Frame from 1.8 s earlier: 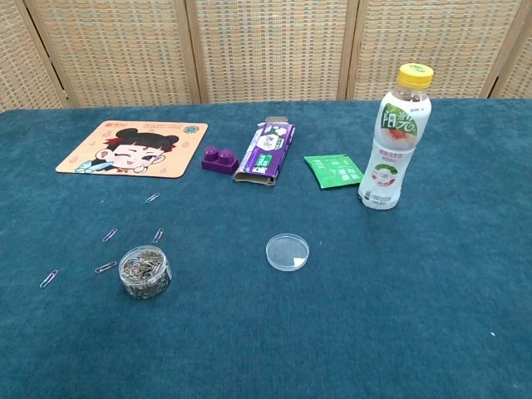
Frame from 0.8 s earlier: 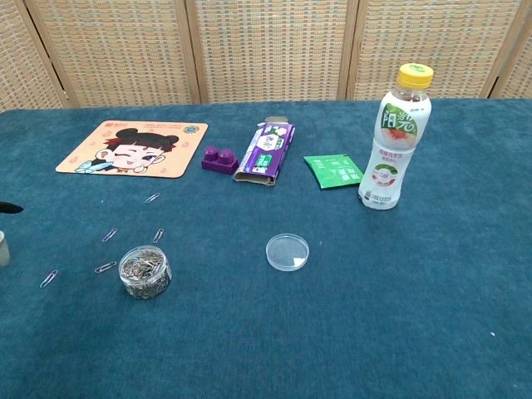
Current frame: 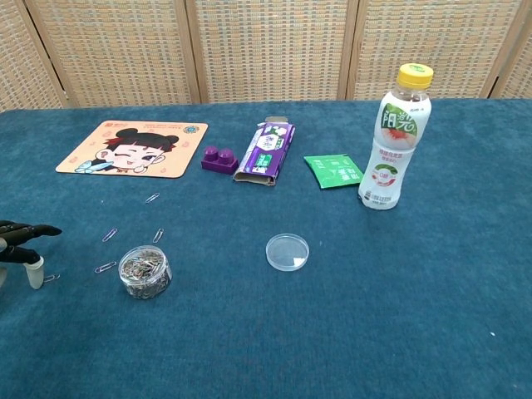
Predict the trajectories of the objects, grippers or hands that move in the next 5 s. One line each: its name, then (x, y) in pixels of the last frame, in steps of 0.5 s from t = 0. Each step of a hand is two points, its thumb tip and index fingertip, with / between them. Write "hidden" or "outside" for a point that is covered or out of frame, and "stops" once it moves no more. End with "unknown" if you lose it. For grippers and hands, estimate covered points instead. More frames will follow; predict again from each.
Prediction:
silver paper clip: (48, 278) (40, 279) (40, 279) (40, 279) (40, 279) (39, 281) (37, 273) (59, 248) (118, 224) (129, 247) (138, 261)
left robot hand: (3, 270)/(37, 288) (0, 258)/(35, 244) (3, 281)/(22, 257) (17, 282)/(32, 266) (29, 284)/(41, 273) (36, 285)/(44, 278) (37, 276)/(42, 271) (58, 251)/(64, 245) (117, 227)/(123, 222) (128, 251)/(134, 245) (130, 269)/(153, 239)

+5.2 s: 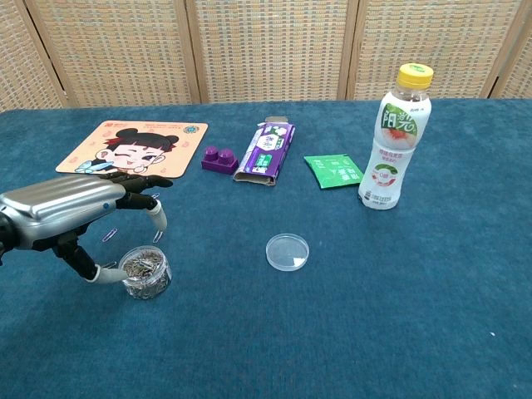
silver paper clip: (110, 235) (110, 235) (110, 235) (110, 235) (109, 236) (91, 238) stops
left robot hand: (127, 275)/(162, 229) (93, 230)/(123, 194) (104, 217)/(127, 218) (104, 210)/(123, 228) (102, 217)/(120, 233) (76, 216)/(94, 234) (69, 234)/(84, 223) (73, 241)/(85, 226) (80, 244)/(92, 232) (85, 241)/(94, 234) (88, 241)/(94, 237)

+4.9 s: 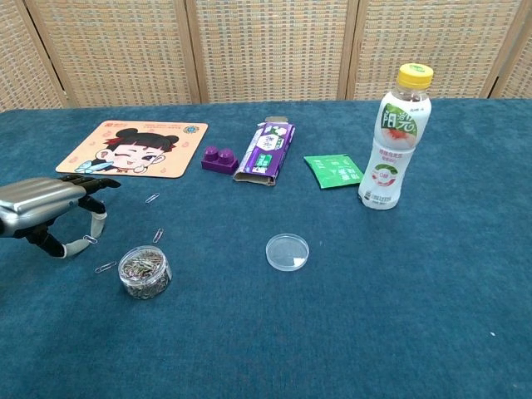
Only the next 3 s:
silver paper clip: (90, 239) (89, 239) (90, 230) (122, 219) (125, 241) (134, 257) (140, 266)
left robot hand: (88, 241)/(94, 237) (88, 242)/(92, 239) (89, 233)/(93, 229) (121, 221)/(125, 219) (124, 244)/(129, 241) (129, 257)/(152, 235) (132, 264)/(165, 231)

